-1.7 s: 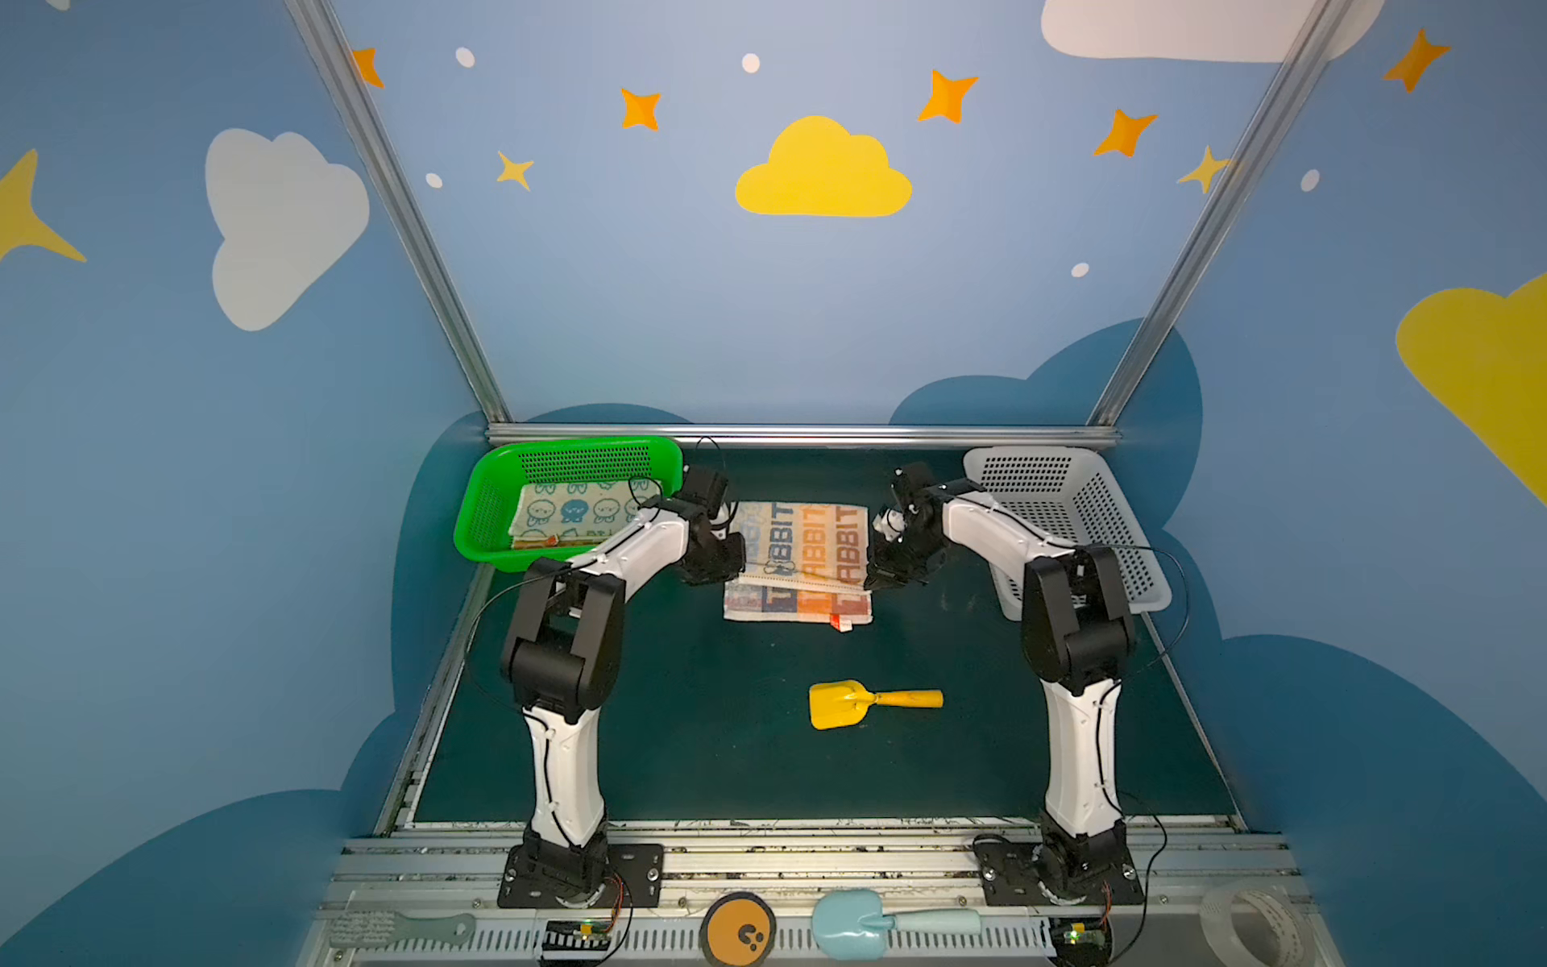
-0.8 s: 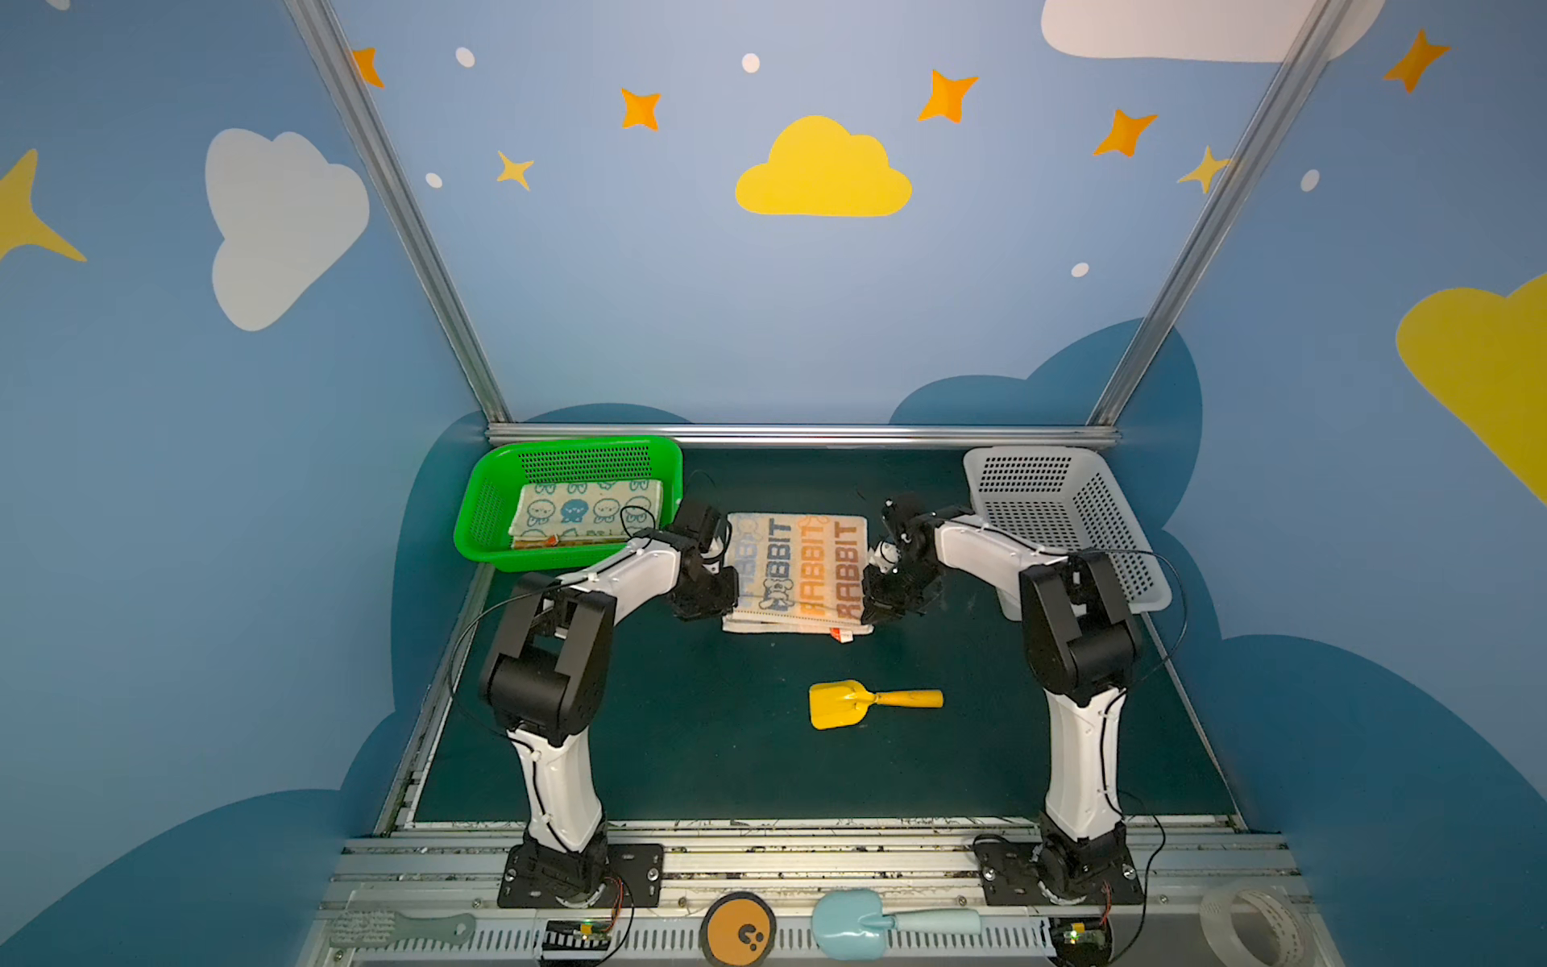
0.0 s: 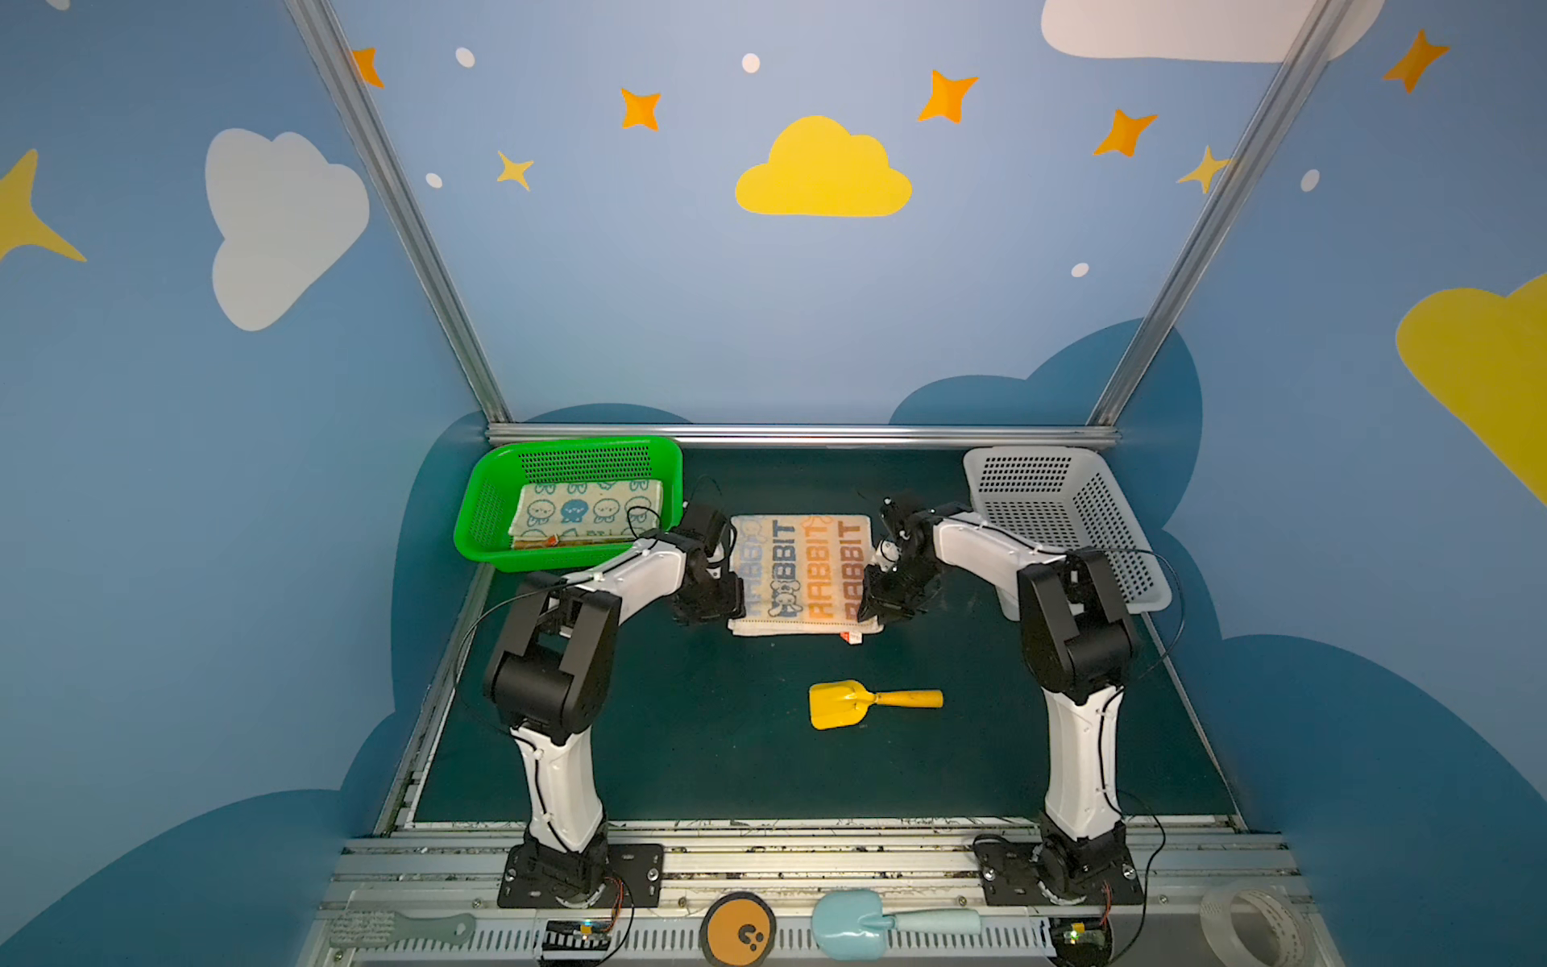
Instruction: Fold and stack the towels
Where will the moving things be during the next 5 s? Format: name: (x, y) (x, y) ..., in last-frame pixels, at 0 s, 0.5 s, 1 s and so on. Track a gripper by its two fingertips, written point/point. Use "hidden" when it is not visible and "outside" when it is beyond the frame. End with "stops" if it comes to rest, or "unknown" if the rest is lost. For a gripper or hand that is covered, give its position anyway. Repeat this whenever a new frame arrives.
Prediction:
towel with RABBIT lettering: (803, 575) (806, 575) (807, 575) (809, 582) (810, 587) (810, 587) (810, 587) (810, 587) (807, 586) (808, 591) (810, 606)
robot's left gripper: (709, 618)/(743, 613) (737, 534)/(783, 517) (748, 572)/(791, 553) (747, 584)/(793, 571) (728, 547)/(783, 553) (728, 506)/(777, 506) (728, 538)/(767, 532) (729, 540)/(753, 536) (736, 537)/(736, 537) (738, 531)/(739, 531) (740, 583)/(740, 583)
robot's right gripper: (862, 619)/(877, 622) (839, 553)/(876, 565) (829, 581)/(863, 598) (836, 596)/(870, 612) (848, 554)/(885, 568) (842, 516)/(873, 524) (849, 520)/(871, 523) (856, 525)/(858, 525) (859, 523)/(859, 523) (877, 517)/(877, 517) (883, 591)/(883, 591)

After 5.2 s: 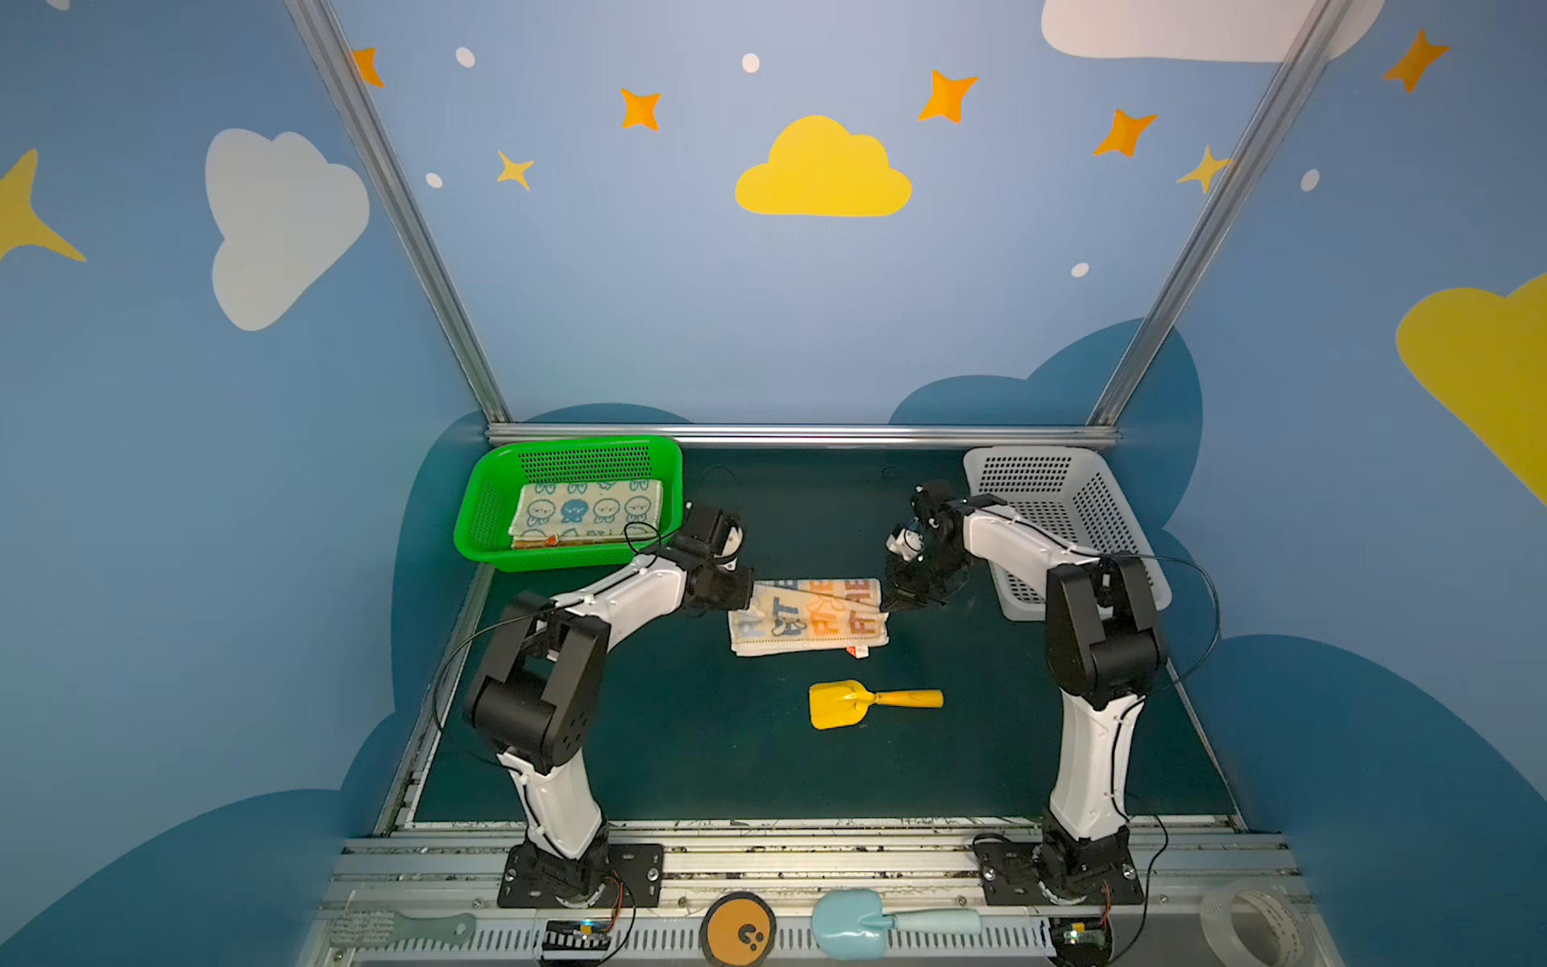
towel with RABBIT lettering: (810, 614) (810, 619) (812, 621) (812, 621) (812, 621) (792, 600) (714, 531) (642, 498) (605, 500) (595, 508) (592, 508)
robot's left gripper: (742, 593)/(742, 593) (733, 608)/(746, 609) (741, 598)/(781, 600) (724, 628)/(775, 621) (736, 630)/(765, 627) (746, 623)/(747, 623) (659, 486)/(660, 486) (582, 482)/(583, 482) (546, 491)/(546, 491) (510, 486)/(565, 492) (570, 506)/(630, 502)
robot's right gripper: (885, 609)/(885, 609) (883, 604)/(888, 605) (858, 594)/(897, 602) (857, 601)/(897, 609) (842, 609)/(881, 619) (826, 606)/(864, 618) (777, 520)/(812, 524) (762, 522)/(794, 522) (770, 517)/(802, 517) (819, 525)/(860, 528) (972, 575)/(1026, 576)

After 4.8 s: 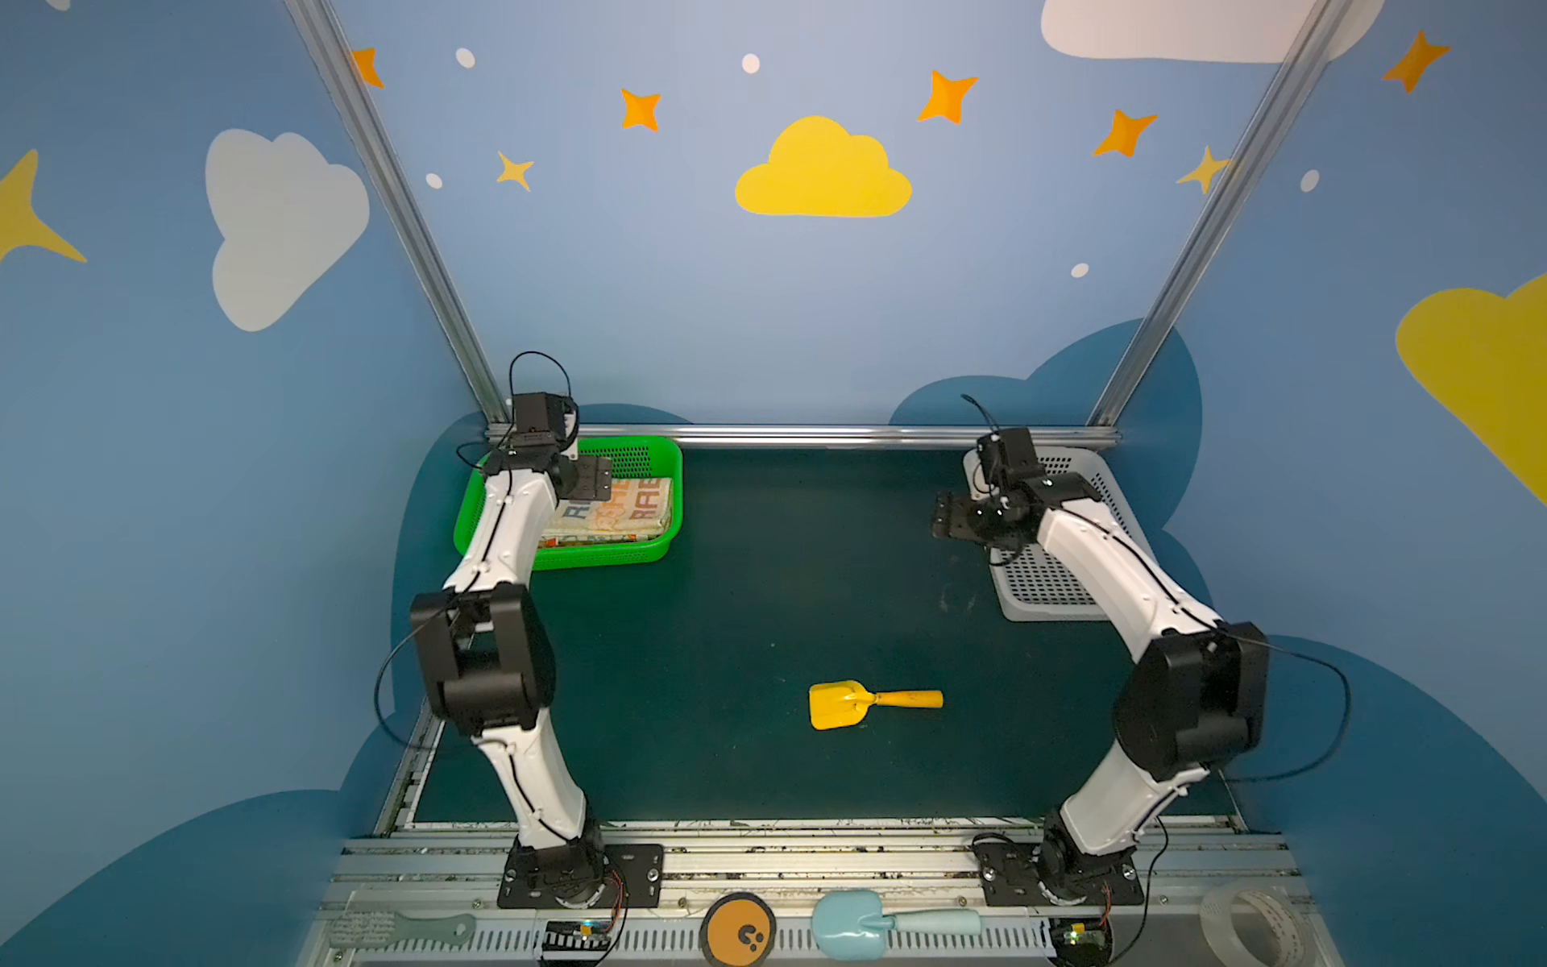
grey plastic basket: (1064, 529) (1067, 528) (1070, 526) (1073, 525) (1071, 525) (1069, 525) (996, 520) (923, 515) stops
robot's left gripper: (538, 478)/(598, 480) (592, 603)/(648, 599) (597, 588)/(654, 589) stops
robot's right gripper: (933, 525)/(983, 533) (983, 586)/(1035, 584) (1000, 571)/(1053, 576) (1002, 571)/(1053, 579) (998, 569)/(1054, 579) (993, 568)/(1045, 574) (959, 560)/(965, 559) (853, 563)/(891, 545) (1028, 523)/(1081, 534) (1031, 558)/(1079, 575) (1017, 564)/(1064, 579)

